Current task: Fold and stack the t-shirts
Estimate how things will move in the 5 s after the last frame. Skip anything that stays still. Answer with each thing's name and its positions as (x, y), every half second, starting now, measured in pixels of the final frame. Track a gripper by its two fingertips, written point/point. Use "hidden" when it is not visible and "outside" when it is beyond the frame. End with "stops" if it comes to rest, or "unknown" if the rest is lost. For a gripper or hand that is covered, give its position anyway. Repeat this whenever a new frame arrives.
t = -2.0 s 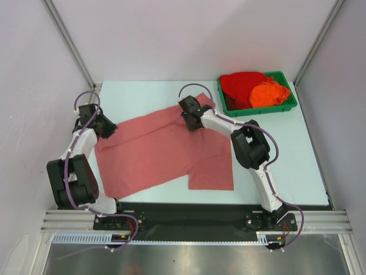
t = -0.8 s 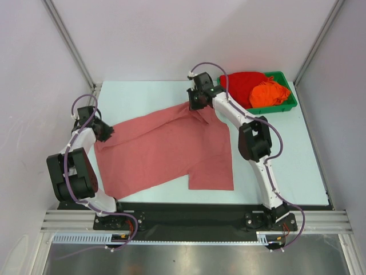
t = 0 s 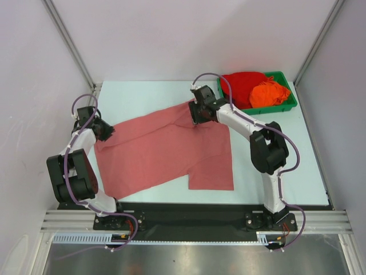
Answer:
robot's left gripper: (111, 134)/(114, 131) (112, 133)/(114, 130) (112, 133)/(114, 130) (112, 133)/(114, 130) (112, 133)/(114, 130) (112, 133)/(114, 130) (111, 133)/(114, 130) (111, 133)/(114, 130) (111, 133)/(114, 130) (111, 133)/(114, 130) (122, 130)/(125, 127)
robot's right gripper: (195, 122)/(203, 120) (208, 120)/(213, 120) (207, 125)/(211, 126) (208, 124)/(208, 124) (213, 116)/(213, 116) (220, 117)/(220, 117) (215, 128)/(215, 128) (218, 129)/(218, 129) (215, 128)/(226, 127) (186, 129)/(192, 126) (188, 128)/(194, 125)

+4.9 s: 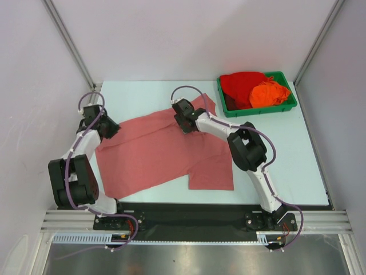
robot's left gripper: (118, 131)/(120, 128) (153, 130)/(156, 127) (183, 131)/(187, 129) (189, 129)/(193, 126) (188, 129)/(194, 126) (190, 128)/(192, 127) (190, 129)/(190, 129) (187, 127)/(187, 127) (179, 128)/(186, 127) (176, 124)/(183, 122) (159, 116)/(167, 112)
robot's right gripper: (188, 129)/(194, 126) (194, 122)/(201, 119) (194, 120)/(202, 117) (197, 114)/(205, 112) (204, 111)/(213, 109) (213, 129)/(222, 128) (213, 130)/(222, 128) (214, 131)/(223, 130) (215, 131)/(224, 132) (214, 131)/(219, 131) (215, 130)/(215, 130)

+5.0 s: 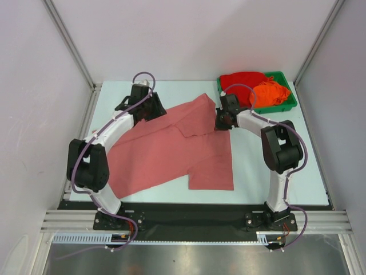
robot's left gripper: (157, 116)/(166, 112) (143, 117)/(151, 113) (136, 117)/(144, 113) (117, 122)/(120, 120) (114, 135)/(115, 134) (112, 136)/(113, 135) (106, 133)/(116, 125) (119, 156)/(128, 149) (128, 158)/(137, 152) (127, 161)/(136, 155) (120, 168)/(130, 160)
robot's right gripper: (215, 129)/(215, 129) (215, 131)/(215, 131) (217, 133)/(220, 133) (204, 98)/(208, 98) (202, 102)/(202, 102) (209, 98)/(209, 98) (194, 91)/(203, 90) (225, 149)/(237, 149) (234, 190)/(244, 191) (230, 187)/(236, 188) (229, 187)/(230, 187)

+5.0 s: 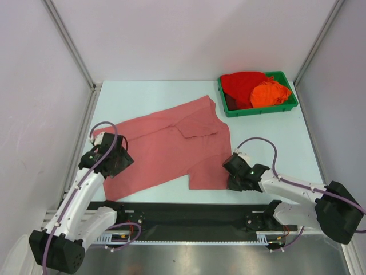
salmon pink t-shirt: (164, 148) (164, 148) (164, 148) (164, 148) (163, 147) (162, 145) (162, 140) (162, 137) stops
robot's left gripper: (119, 170)/(130, 162) (115, 189)/(119, 182) (114, 201)/(116, 192) (114, 201)/(115, 193) (115, 195)/(115, 195) (114, 190)/(114, 190) (109, 169)/(109, 169) (108, 157)/(108, 157) (108, 151)/(108, 151) stops
robot's right gripper: (229, 187)/(229, 187) (224, 180)/(224, 180) (224, 179)/(224, 179) (224, 178)/(224, 178) (227, 171)/(227, 171) (227, 143)/(227, 143) (224, 125)/(224, 125) (217, 114)/(217, 114) (214, 108)/(214, 108) (211, 107)/(211, 107) (210, 104)/(210, 104)

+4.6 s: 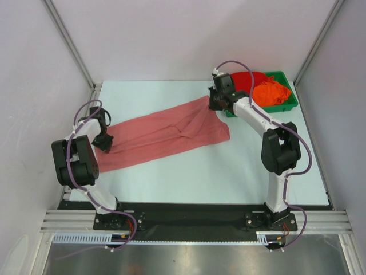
robot's left gripper: (107, 152)/(107, 152) (107, 150)/(107, 150) (106, 148)/(107, 147) (95, 149)/(105, 137) (110, 144)/(119, 134) (134, 139)/(143, 133) (134, 138)/(143, 133) (133, 139)/(143, 134) (133, 139)/(143, 134) (134, 133)/(143, 128) (143, 135)/(152, 131)
robot's right gripper: (211, 107)/(211, 107) (210, 103)/(210, 103) (209, 103)/(209, 103) (201, 98)/(206, 98) (199, 113)/(208, 113) (189, 127)/(198, 127) (186, 129)/(195, 129) (179, 119)/(187, 119) (169, 104)/(179, 104) (198, 113)/(206, 113) (215, 126)/(217, 126)

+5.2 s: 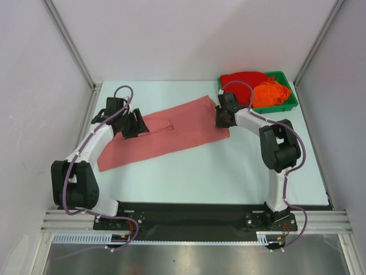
robot's left gripper: (138, 135)/(148, 131) (113, 137)/(122, 133) (110, 160)/(112, 158) (111, 171)/(113, 168) (105, 171)/(107, 168) (106, 171)/(107, 169) (107, 174)/(107, 173) (117, 153)/(124, 145) (164, 102)/(171, 101) (195, 103)/(198, 103) (192, 112)/(195, 112)
robot's right gripper: (217, 126)/(218, 127) (211, 117)/(214, 117) (198, 115)/(206, 114) (202, 121)/(209, 120) (201, 120)/(209, 119) (201, 120)/(208, 120) (201, 121)/(208, 121) (199, 118)/(207, 117) (197, 105)/(209, 105) (215, 121)/(228, 121) (218, 136)/(231, 136)

